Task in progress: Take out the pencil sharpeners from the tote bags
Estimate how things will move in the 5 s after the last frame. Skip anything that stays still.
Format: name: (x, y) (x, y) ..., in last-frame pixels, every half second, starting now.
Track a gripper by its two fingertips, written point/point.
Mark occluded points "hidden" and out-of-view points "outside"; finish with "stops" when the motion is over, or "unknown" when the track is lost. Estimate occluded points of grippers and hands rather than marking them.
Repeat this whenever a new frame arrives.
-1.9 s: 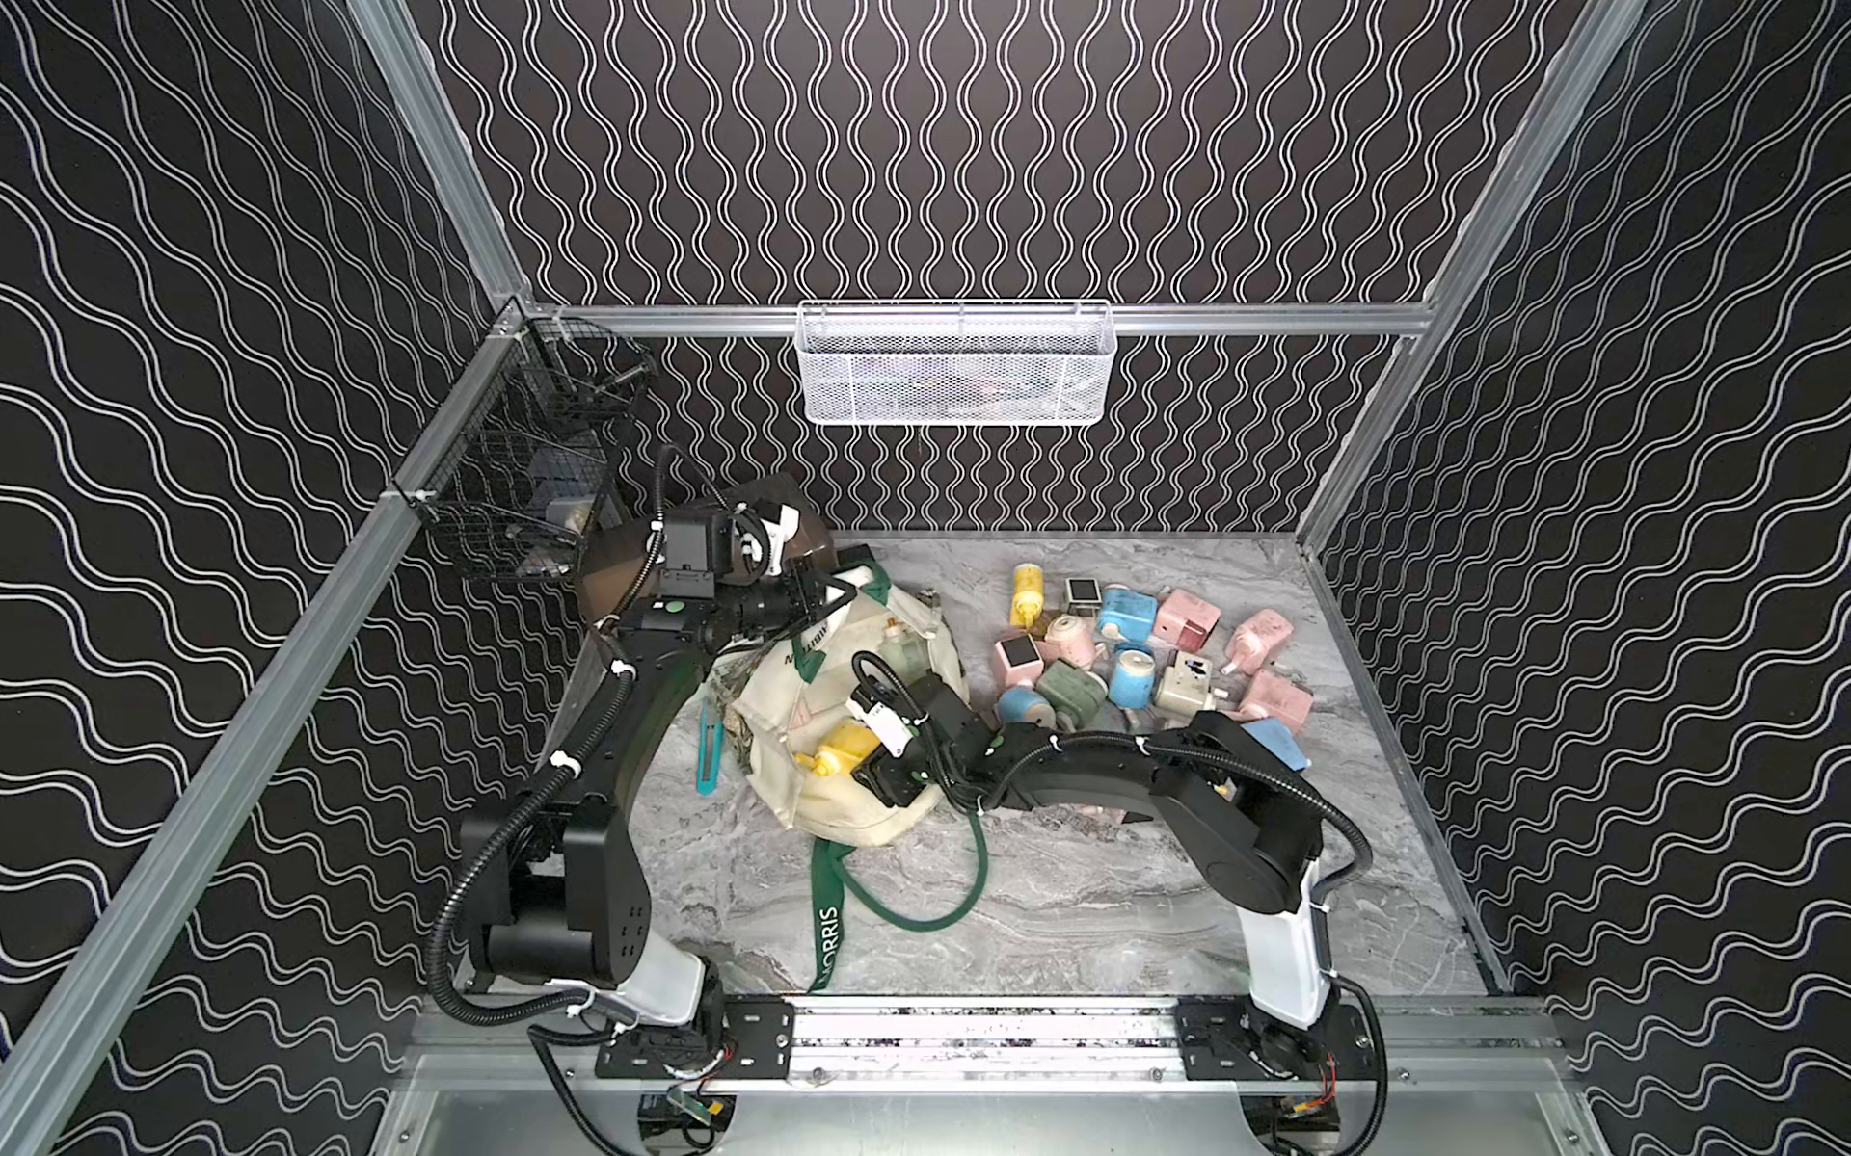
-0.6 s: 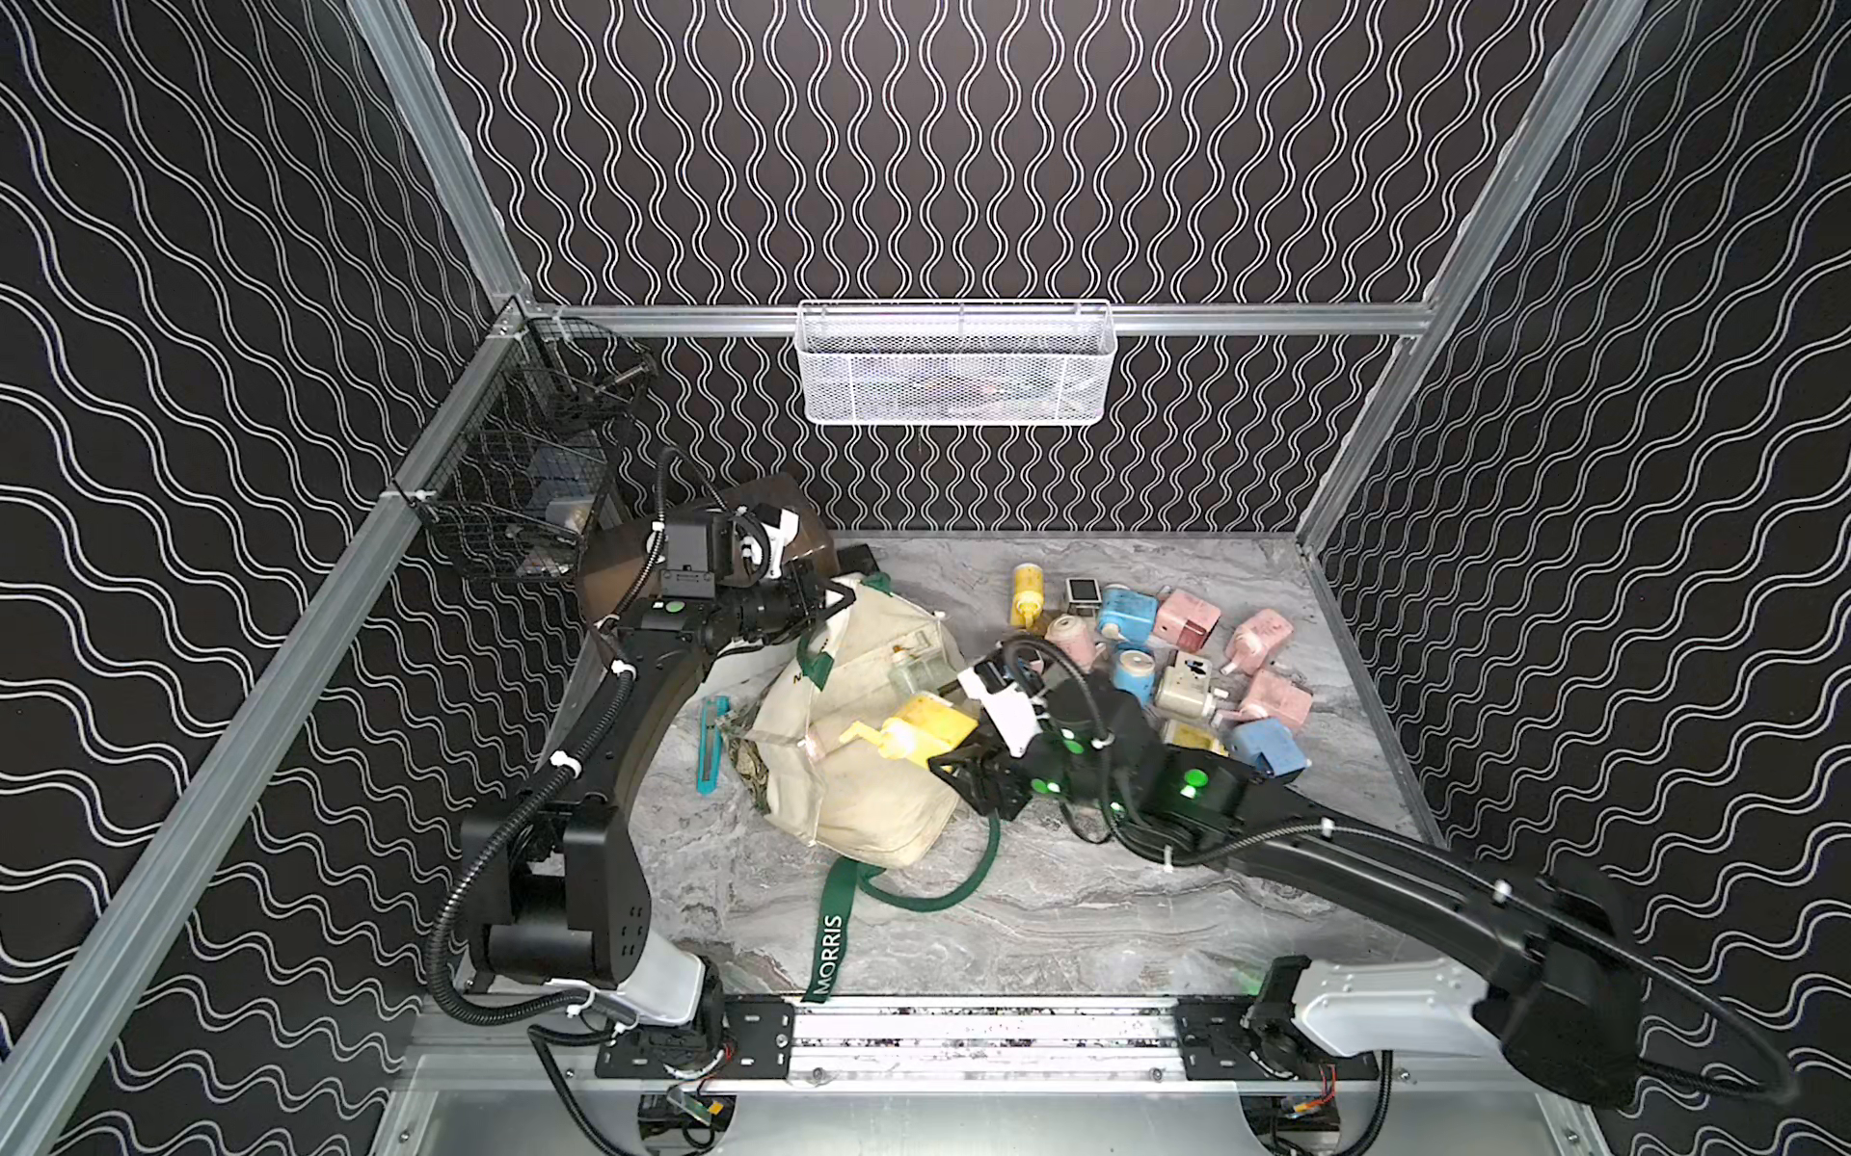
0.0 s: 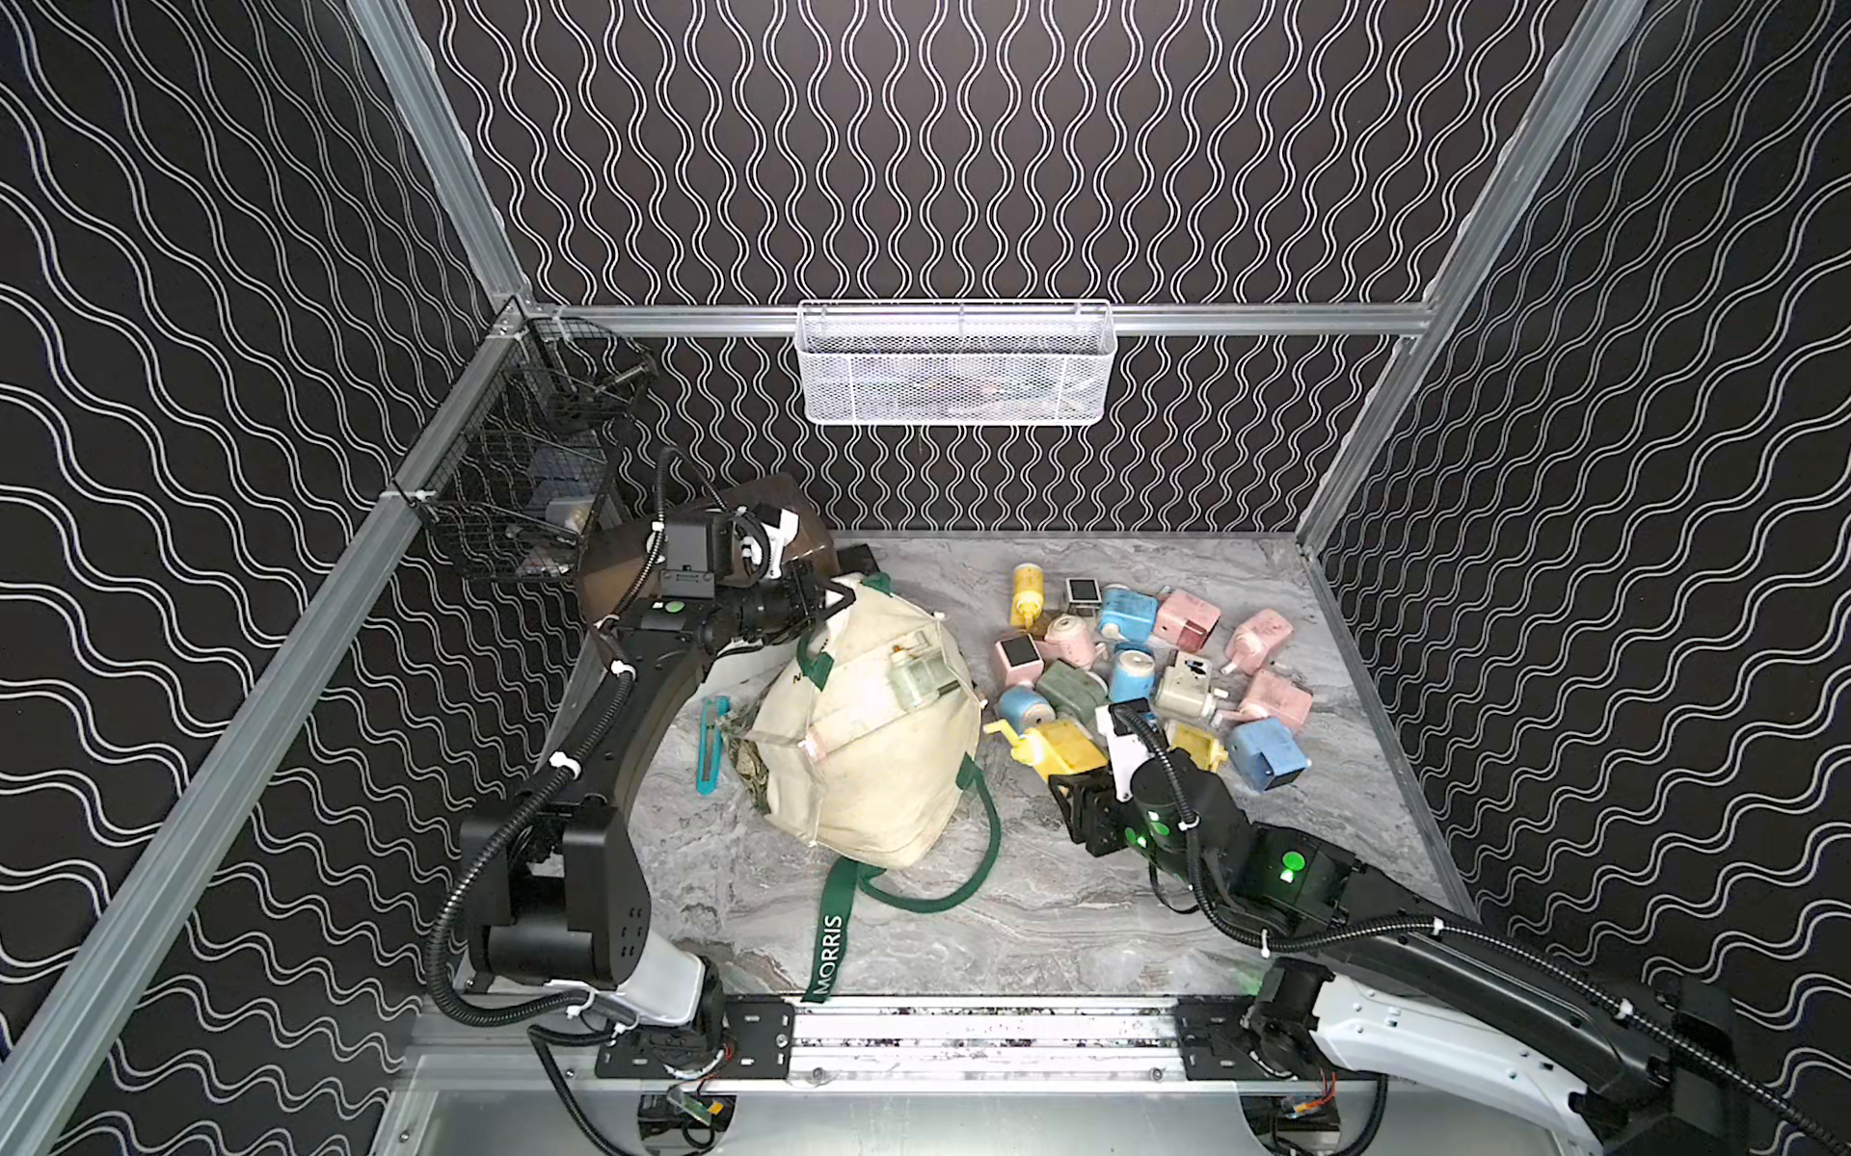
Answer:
cream tote bag with green straps: (862, 725) (862, 725) (862, 725) (862, 725) (862, 725) (862, 725) (868, 718) (885, 718) (895, 721) (898, 716) (902, 707)
robot's left gripper: (852, 596)/(853, 595) (852, 596)/(853, 595) (852, 596)/(853, 595) (852, 596)/(853, 596) (852, 596)/(853, 595) (854, 596)/(855, 596) (865, 585)/(866, 585) (897, 596)/(898, 596) (914, 610)/(915, 610) stops
robot's right gripper: (1051, 780)/(1094, 769) (1052, 796)/(1097, 789) (1029, 805)/(1072, 798) (1017, 789)/(1079, 781) (999, 776)/(1048, 756) (872, 799)/(914, 766) (850, 831)/(883, 795) (865, 788)/(913, 749) (846, 797)/(884, 747) (837, 759)/(882, 714) (837, 716)/(883, 681)

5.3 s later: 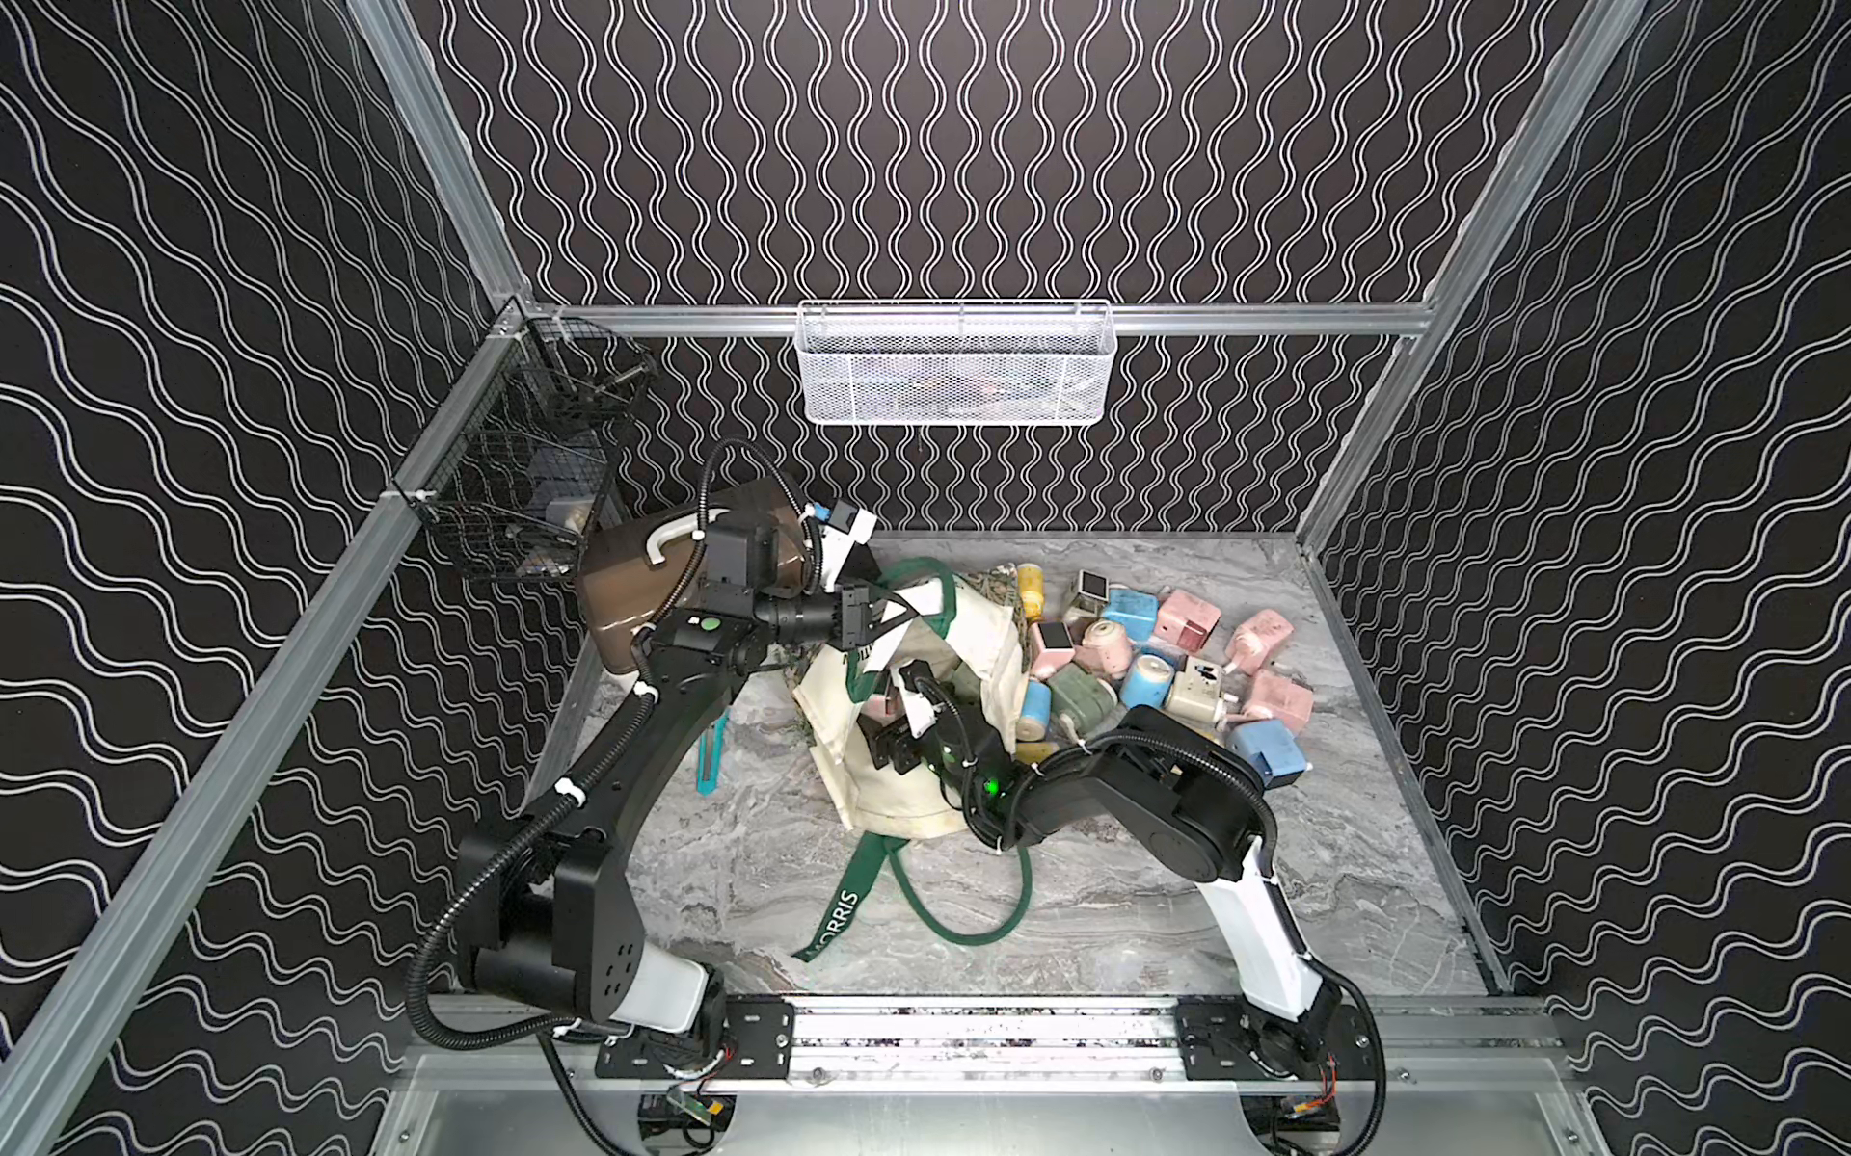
pink and black pencil sharpener: (882, 711) (879, 717) (881, 715) (890, 716) (932, 728) (1008, 748) (1053, 760) hidden hidden hidden hidden
pale green pencil sharpener: (957, 685) (954, 688) hidden hidden hidden hidden (911, 714) stops
round blue pencil sharpener: (1032, 708) (1032, 708) (1031, 706) (1030, 705) hidden hidden (1026, 701) (1018, 692) (1009, 682) stops
robot's right gripper: (858, 713)/(910, 682) (840, 731)/(877, 696) (842, 741)/(866, 712) (861, 741)/(886, 714) (895, 752)/(923, 727) (974, 763)/(1006, 737) (1052, 803)/(1091, 793) (1072, 836)/(1114, 830) (1053, 811)/(1095, 807) (1037, 774)/(1088, 773) (1037, 771)/(1102, 767)

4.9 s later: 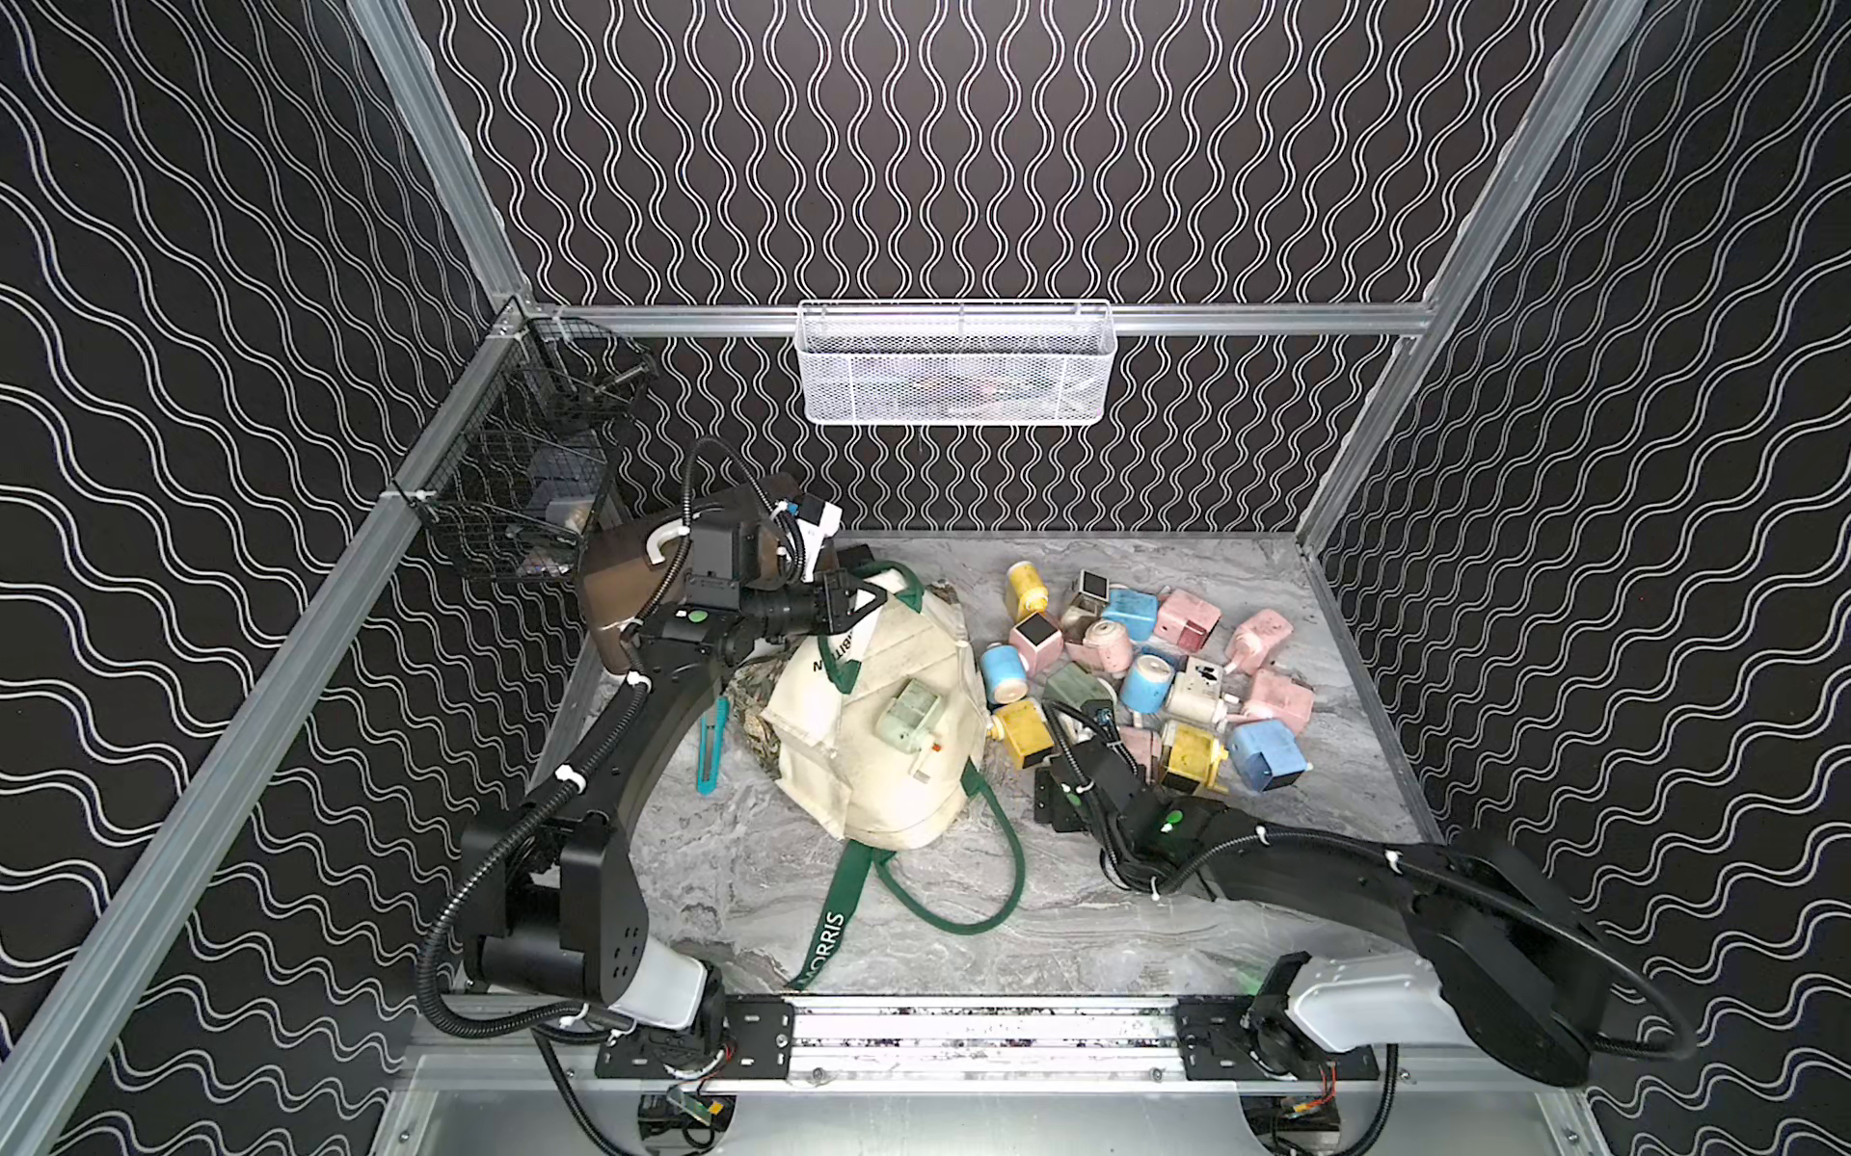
robot's right gripper: (1038, 776)/(1103, 773) (962, 789)/(1020, 756) (880, 792)/(946, 755) (864, 750)/(934, 734) (871, 728)/(939, 720) (886, 731)/(936, 720) (872, 758)/(915, 734) (858, 722)/(923, 710) (873, 689)/(934, 692) (891, 716)/(940, 695) (870, 737)/(913, 706)

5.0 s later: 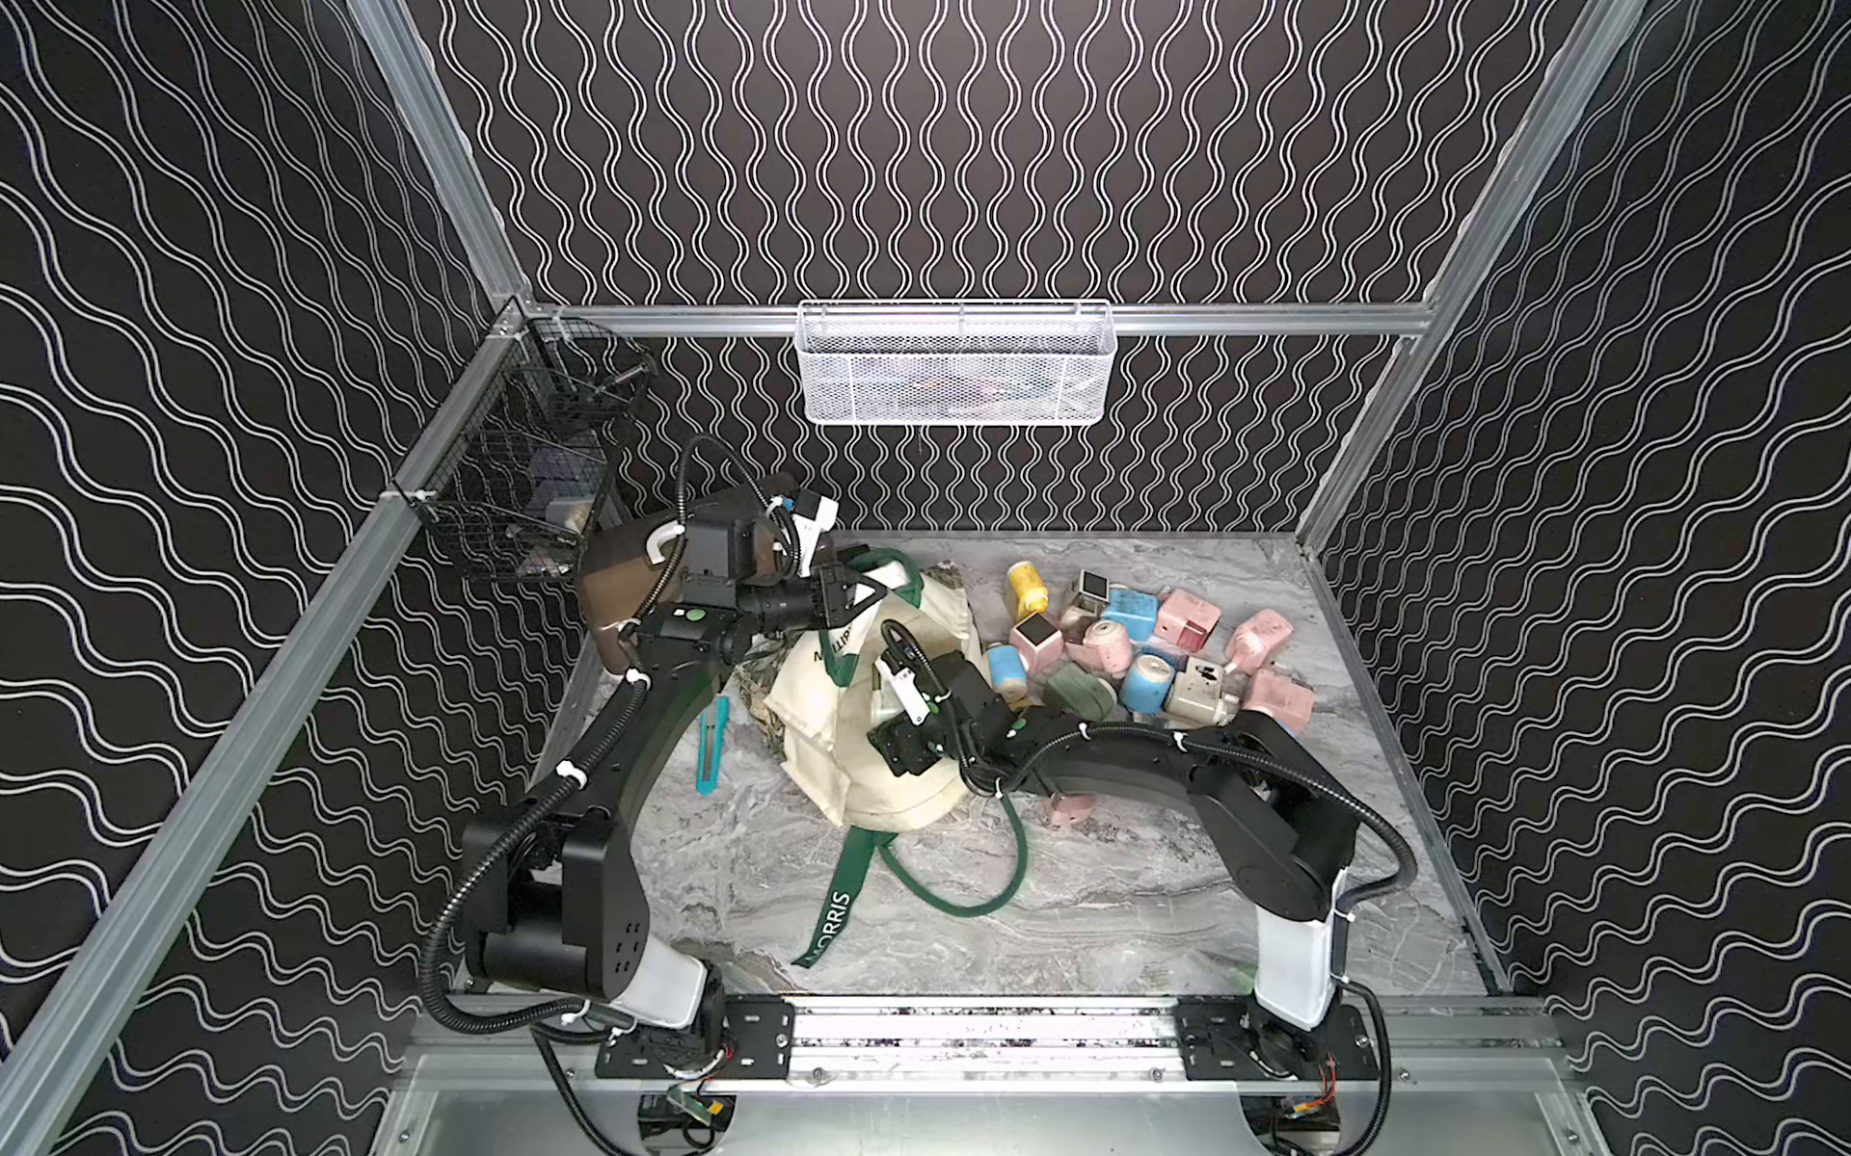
pale green pencil sharpener: (897, 702) (915, 735) (1001, 744) (1076, 743) hidden hidden hidden hidden hidden (1131, 835) (1131, 835)
robot's right gripper: (870, 737)/(913, 706) (878, 780)/(923, 745) (971, 787)/(1021, 755) (1084, 752)/(1147, 750) (1118, 801)/(1180, 816) (1104, 839)/(1164, 857) (1093, 850)/(1154, 866) (1080, 852)/(1152, 868) (1070, 837)/(1141, 850) (1028, 787)/(1088, 780) (943, 741)/(992, 722)

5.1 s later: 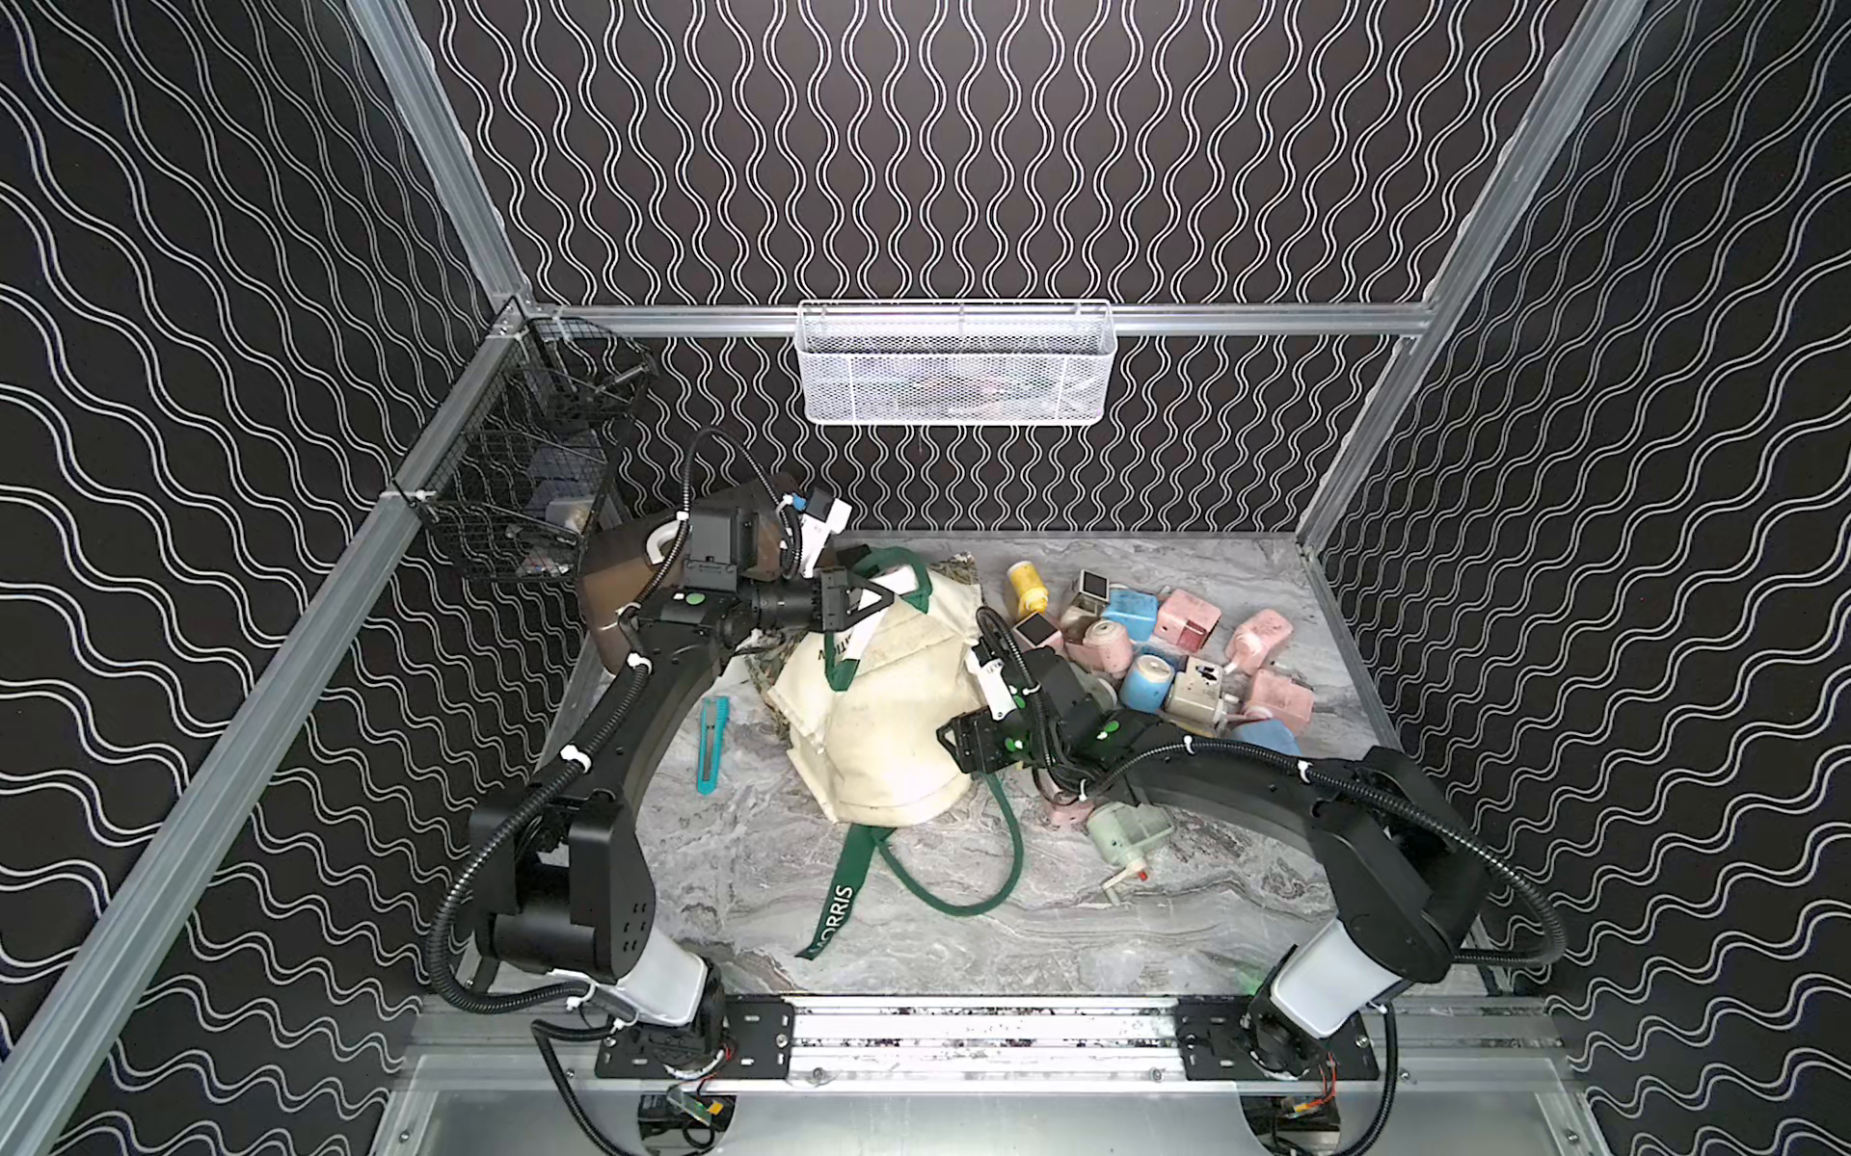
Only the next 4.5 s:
cream tote bag with green straps: (885, 696) (872, 664) (883, 629) (914, 607) (935, 592) stops
robot's left gripper: (892, 597)/(893, 597) (882, 600)/(883, 600) (837, 596)/(876, 585) (766, 573)/(830, 555) (785, 583)/(846, 567) (765, 594)/(829, 582) (722, 730)/(787, 719) (727, 724)/(796, 721) (729, 703)/(798, 702) (726, 695)/(796, 694)
robot's right gripper: (938, 736)/(982, 718) (966, 675)/(970, 675) (988, 574)/(991, 576) (1010, 550)/(1012, 552) (999, 538)/(1032, 572) (1064, 558)/(1110, 588) (1167, 699)/(1242, 712) (1172, 735)/(1246, 747) (1215, 696)/(1288, 721) (1190, 687)/(1262, 703)

